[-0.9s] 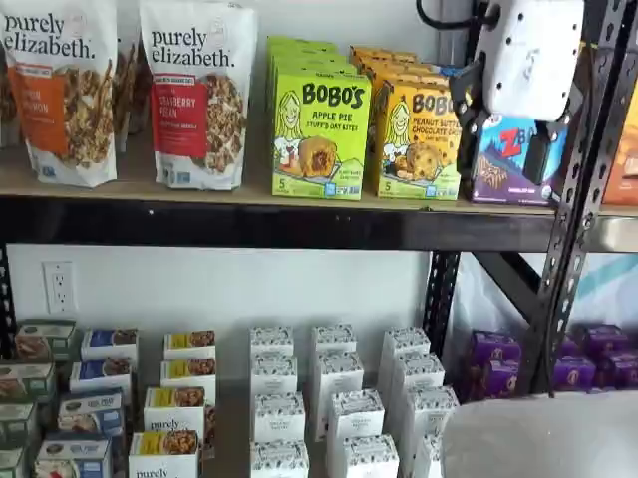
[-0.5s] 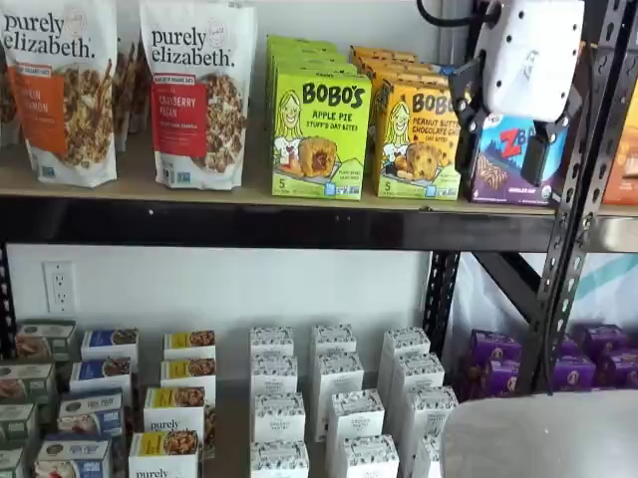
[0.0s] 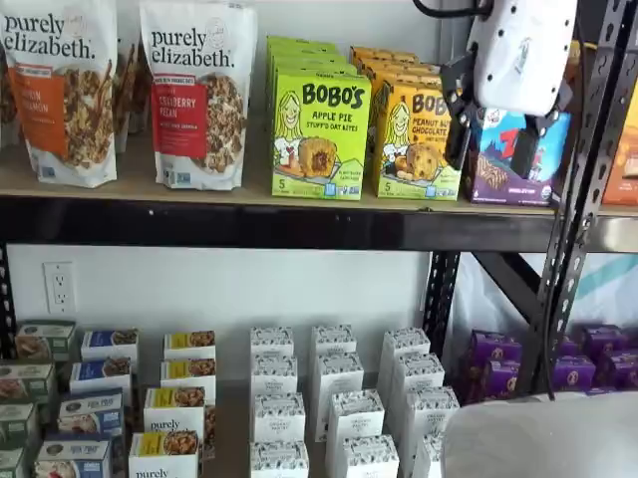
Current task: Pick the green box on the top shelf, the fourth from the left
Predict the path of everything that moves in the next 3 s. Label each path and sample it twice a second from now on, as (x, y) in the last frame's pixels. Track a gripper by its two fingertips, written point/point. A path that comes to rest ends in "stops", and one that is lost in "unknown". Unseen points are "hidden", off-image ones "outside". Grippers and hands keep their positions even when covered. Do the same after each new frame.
robot gripper: (454, 167)/(523, 178) (429, 150)/(495, 161) (400, 134)/(467, 145) (376, 109)/(440, 119) (362, 100)/(424, 110) (348, 91)/(408, 100) (334, 82)/(393, 91)

